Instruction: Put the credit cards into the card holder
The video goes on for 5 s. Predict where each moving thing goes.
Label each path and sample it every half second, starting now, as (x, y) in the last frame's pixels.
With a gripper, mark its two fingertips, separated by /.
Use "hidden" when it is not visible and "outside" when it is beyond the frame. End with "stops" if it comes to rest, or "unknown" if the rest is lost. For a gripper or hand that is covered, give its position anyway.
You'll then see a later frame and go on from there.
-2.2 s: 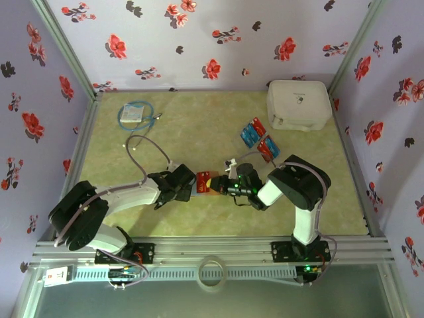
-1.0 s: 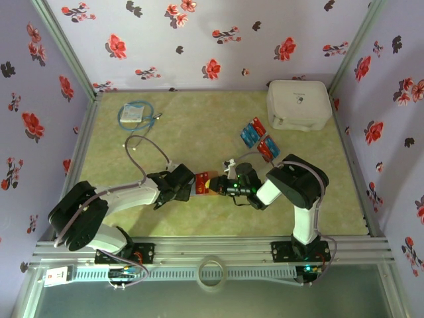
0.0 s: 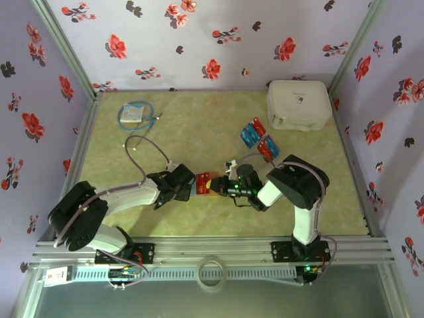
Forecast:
red credit card: (203, 183) (202, 183) (201, 183) (202, 183) (209, 181) (214, 179) (219, 173) (219, 170) (216, 170) stops
tan card holder: (199, 184) (198, 184) (197, 184) (198, 183) (205, 182) (209, 182) stops
robot's left gripper: (160, 185)/(183, 189) (160, 185)/(183, 189) (160, 185)/(183, 189) (159, 185)/(183, 189) (158, 183)/(182, 187) (165, 177)/(189, 181) (170, 177)/(193, 182) stops
robot's right gripper: (208, 185)/(208, 185) (208, 185)/(208, 185) (206, 185)/(206, 185) (206, 185)/(206, 185) (215, 182)/(215, 182) (218, 179)/(219, 179) (224, 174)/(224, 174) (223, 172)/(223, 172) (220, 172)/(220, 172) stops

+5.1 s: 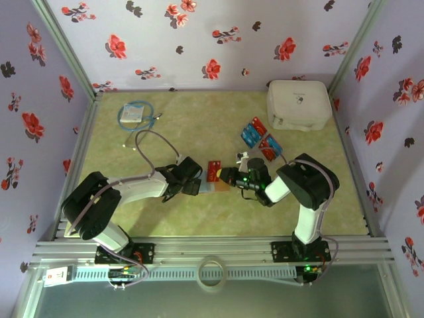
red credit card: (213, 171) (213, 173) (212, 175) (212, 176) (212, 177) (212, 178) (212, 179) (211, 180) (213, 181) (215, 180) (219, 181)
robot's right gripper: (218, 173)/(218, 173) (218, 175)/(218, 175) (217, 177)/(217, 177) (217, 180)/(217, 180) (216, 180)/(216, 180) (216, 181)/(216, 181) (216, 181)/(216, 181) (216, 183)/(216, 183) (214, 183)/(216, 184) (212, 181)/(217, 183) (215, 180)/(225, 182)

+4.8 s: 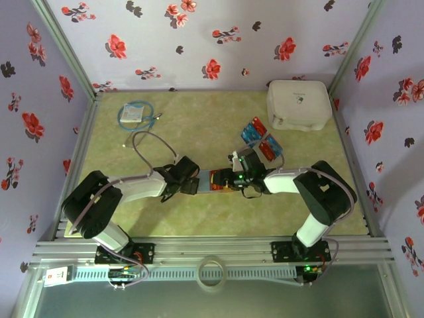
red credit card: (217, 180) (223, 181) (226, 182) (226, 182) (225, 182) (223, 182) (219, 183) (214, 185) stops
tan card holder: (214, 181) (221, 182) (224, 183) (224, 183) (223, 183) (222, 183) stops
robot's right gripper: (213, 180)/(221, 183) (219, 181)/(231, 183) (230, 177)/(235, 177) (234, 177)/(234, 177) (234, 177)/(234, 177) (231, 179)/(231, 179) (224, 182)/(224, 182) (222, 178)/(222, 178) (224, 178)/(224, 178) (221, 179)/(221, 179) (216, 181)/(216, 181)

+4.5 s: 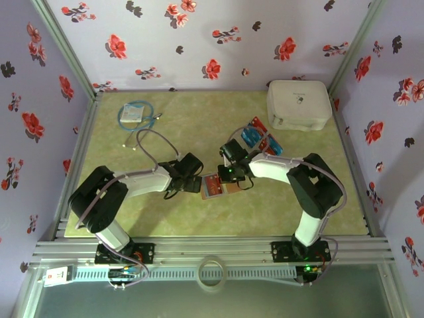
red credit card: (213, 185) (212, 185) (211, 186) (210, 186) (209, 187) (207, 188) (207, 188) (207, 188) (207, 188) (206, 188) (203, 188)
tan card holder: (221, 185) (220, 185) (218, 185) (218, 185) (217, 186) (216, 187) (216, 187) (216, 187) (216, 187) (214, 187) (211, 188)
robot's left gripper: (172, 180)/(195, 183) (173, 180)/(195, 183) (172, 180)/(195, 183) (170, 182)/(192, 185) (170, 185)/(193, 188) (171, 185)/(193, 189) (170, 185)/(192, 188) (164, 177)/(187, 179) (173, 179)/(196, 180) (180, 180)/(201, 180) (184, 183)/(205, 183)
robot's right gripper: (221, 179)/(221, 179) (216, 181)/(216, 181) (215, 179)/(215, 179) (222, 184)/(222, 184) (221, 186)/(221, 186) (217, 189)/(217, 189) (216, 187)/(220, 186) (237, 171)/(249, 171) (239, 177)/(249, 178) (243, 182)/(243, 182) (240, 183)/(240, 183)

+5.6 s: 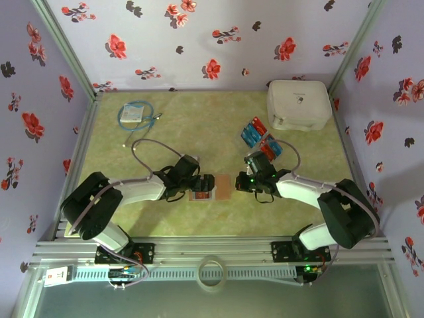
red credit card: (202, 188) (202, 186) (211, 187) (217, 187) hidden (215, 187) (214, 187) (214, 187) (214, 187) hidden hidden
robot's left gripper: (191, 181)/(211, 181) (194, 174)/(214, 174) (210, 173)/(230, 173) (216, 176)/(236, 177) (214, 181)/(235, 180) (203, 169)/(225, 167) (173, 159)/(194, 153) (168, 165)/(190, 161) (185, 174)/(206, 172) (203, 173)/(222, 169) (209, 175)/(228, 171)
robot's right gripper: (237, 184)/(237, 184) (237, 184)/(237, 184) (235, 180)/(241, 181) (249, 179)/(257, 181) (251, 182)/(258, 185) (238, 184)/(245, 185) (209, 183)/(211, 182) (214, 190)/(214, 190) (220, 188)/(220, 188) (228, 191)/(228, 191) (223, 188)/(223, 188)

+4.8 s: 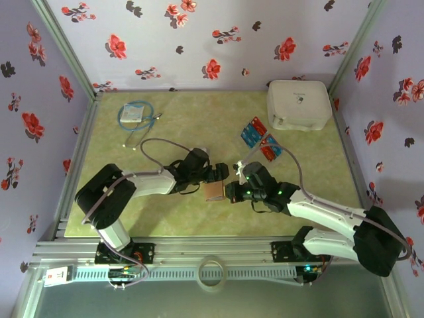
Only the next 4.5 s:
robot's left gripper: (208, 175)/(227, 171) (209, 175)/(228, 171) (209, 174)/(228, 169) (191, 162)/(212, 158) (186, 168)/(208, 171) (188, 173)/(209, 178) stops
robot's right gripper: (225, 189)/(225, 189) (222, 191)/(222, 191) (224, 195)/(224, 195) (224, 196)/(224, 196) (224, 196)/(224, 196) (224, 196)/(224, 196) (226, 178)/(234, 178) (232, 180)/(238, 180) (229, 181)/(235, 180) (231, 182)/(231, 182)

